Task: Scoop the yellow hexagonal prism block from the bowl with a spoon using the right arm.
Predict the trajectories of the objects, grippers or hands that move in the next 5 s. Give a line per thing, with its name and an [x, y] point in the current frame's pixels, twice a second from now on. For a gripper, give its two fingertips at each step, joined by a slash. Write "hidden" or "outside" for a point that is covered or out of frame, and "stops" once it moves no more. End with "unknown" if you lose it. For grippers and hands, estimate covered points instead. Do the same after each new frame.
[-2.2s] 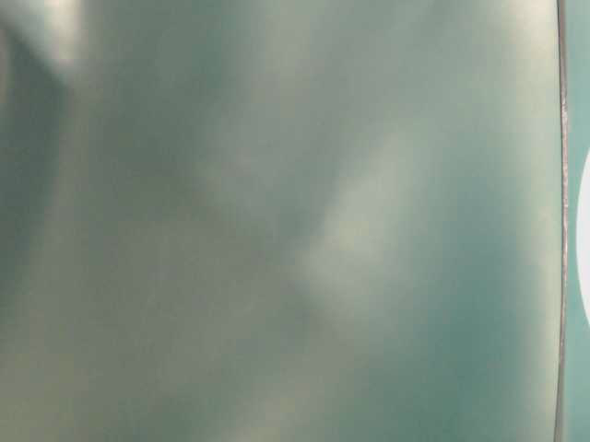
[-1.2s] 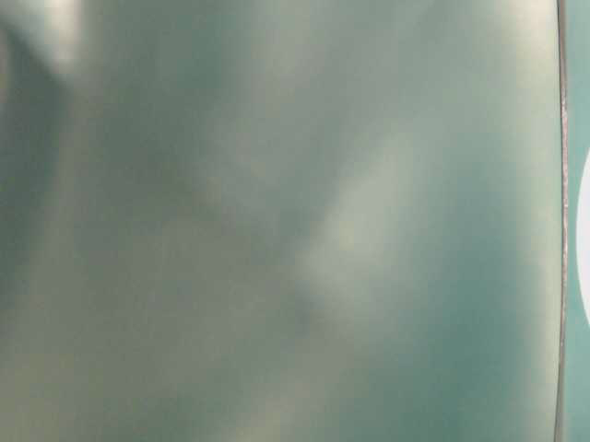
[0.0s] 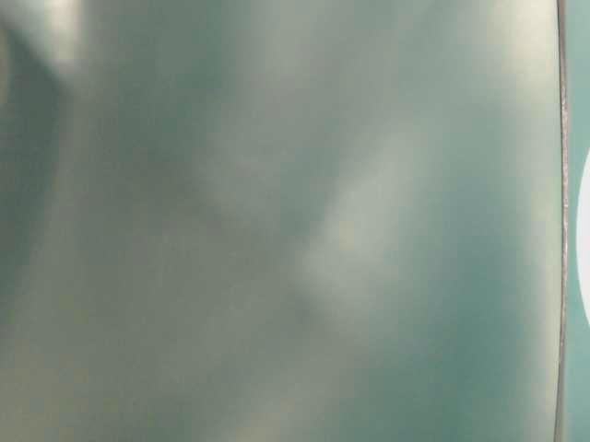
red plastic spoon: hidden hidden hidden hidden [548, 48] [542, 77] [558, 113] [572, 111] [587, 112] [588, 141] [585, 188]
robot's right gripper: outside outside outside outside outside/[511, 16] [515, 62]/[515, 73] [533, 112]/[533, 118] [558, 107]/[553, 112] [582, 122]/[574, 126] outside [580, 215]/[570, 209]

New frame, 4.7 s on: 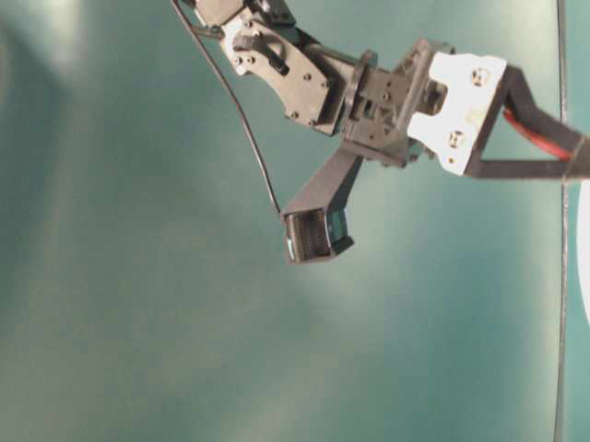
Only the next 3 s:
red plastic spoon: [588, 166] [584, 202] [571, 235] [497, 250] [372, 229] [339, 189] [339, 189]
yellow hexagonal prism block: hidden hidden hidden hidden [385, 312] [345, 258] [346, 258]
robot's right gripper: outside [573, 227]/[563, 220] [557, 245]/[549, 235] [520, 250]/[514, 241] [326, 186]/[339, 185] [305, 154]/[320, 156] [305, 154]/[321, 156]

